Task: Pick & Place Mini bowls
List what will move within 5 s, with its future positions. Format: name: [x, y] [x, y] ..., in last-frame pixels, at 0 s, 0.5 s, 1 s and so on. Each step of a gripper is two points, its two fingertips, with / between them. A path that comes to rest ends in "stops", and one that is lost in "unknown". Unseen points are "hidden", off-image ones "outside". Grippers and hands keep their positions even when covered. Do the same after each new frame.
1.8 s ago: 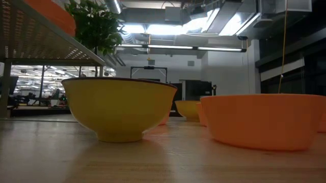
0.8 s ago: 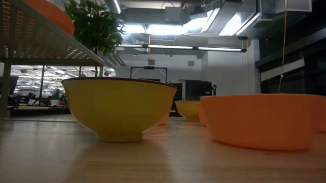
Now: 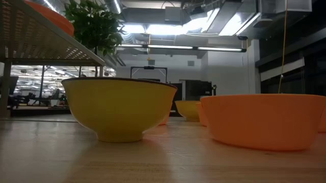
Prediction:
left black gripper: outside [106, 7]/[102, 4] [138, 19]/[134, 17] [157, 50]/[153, 47] [159, 80]/[155, 76] [159, 93]/[155, 89] [159, 103]/[154, 100] [159, 109]/[154, 106] [159, 110]/[154, 107] [160, 109]/[156, 107] [162, 107]/[160, 105]
right black gripper: outside outside [204, 31]/[198, 19] [208, 64]/[204, 56] [208, 70]/[205, 62] [207, 69]/[204, 62] [206, 67]/[202, 61] [204, 66]/[200, 60] [203, 65]/[198, 59] stops

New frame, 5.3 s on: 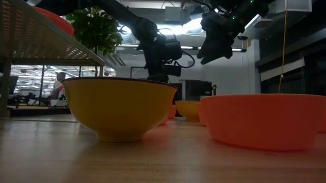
orange mini bowl: [162, 111] [164, 111] [170, 107] [172, 105] [167, 110] [167, 112] [167, 112] [169, 109] [172, 97] [170, 71] [162, 43]
left black gripper: [162, 107]/[160, 106] [164, 106]/[162, 105] [169, 99]/[166, 98] [171, 94]/[169, 92] [166, 101]/[163, 100] [166, 105]/[163, 104] [167, 109]/[165, 107] [169, 107]/[167, 106] [172, 93]/[170, 92] [176, 78]/[174, 77] outside
right black gripper: [202, 64]/[198, 58] [202, 64]/[197, 58] [200, 59]/[196, 53] [196, 40]/[192, 34] [195, 36]/[190, 29] stops

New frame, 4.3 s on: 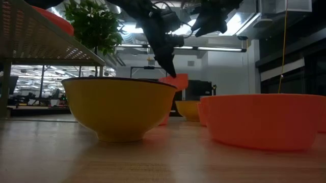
orange mini bowl: [174, 83] [166, 54] [158, 26] [143, 2] [99, 0] [64, 0] [54, 9] [51, 20] [52, 23] [51, 25] [50, 26]
right black gripper: [196, 36]/[192, 30] [196, 36]/[191, 29] [196, 36]/[190, 29] [195, 32]/[189, 24] [191, 11]/[184, 4] outside outside outside outside outside outside

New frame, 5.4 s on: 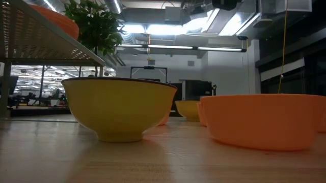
orange mini bowl: [150, 113] [150, 113] [150, 113] [150, 113] [150, 113] [150, 113] [150, 113] [150, 113] [150, 113] [150, 113] [159, 113]
left black gripper: outside outside outside [133, 14]/[130, 11] [146, 31]/[143, 28] [160, 48]/[156, 46] [168, 62]/[164, 61] [164, 77]/[159, 77] [157, 94]/[152, 94] [153, 107]/[149, 105] [156, 112]/[152, 109]
right black gripper: outside outside outside outside outside outside [227, 39]/[226, 26] [240, 28]/[241, 15] [257, 14]/[260, 4] [261, 38]/[266, 24] [260, 45]/[260, 28]

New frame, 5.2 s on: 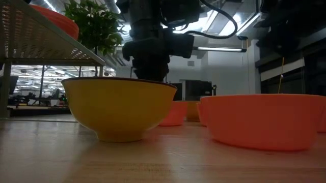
orange mini bowl: [166, 113] [166, 112] [167, 112] [166, 105] [165, 93] [168, 79] [173, 58] [168, 26] [160, 4] hidden [49, 3]
left black gripper: [158, 111]/[155, 109] [159, 110]/[156, 108] [159, 110]/[157, 108] [161, 100]/[159, 99] [164, 85]/[162, 84] [170, 68]/[167, 67] [175, 46]/[173, 45] [174, 32]/[172, 31] outside outside outside
right black gripper: [256, 45]/[254, 26] [257, 45]/[255, 31] [267, 47]/[264, 26] [273, 54]/[268, 30] [271, 62]/[267, 45] [271, 68]/[266, 54] stops

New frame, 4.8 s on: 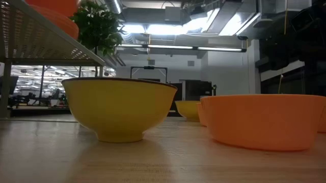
orange mini bowl: [48, 2] [49, 4] [50, 7] [48, 10] [46, 16] [46, 18] [47, 18] [50, 20] stops

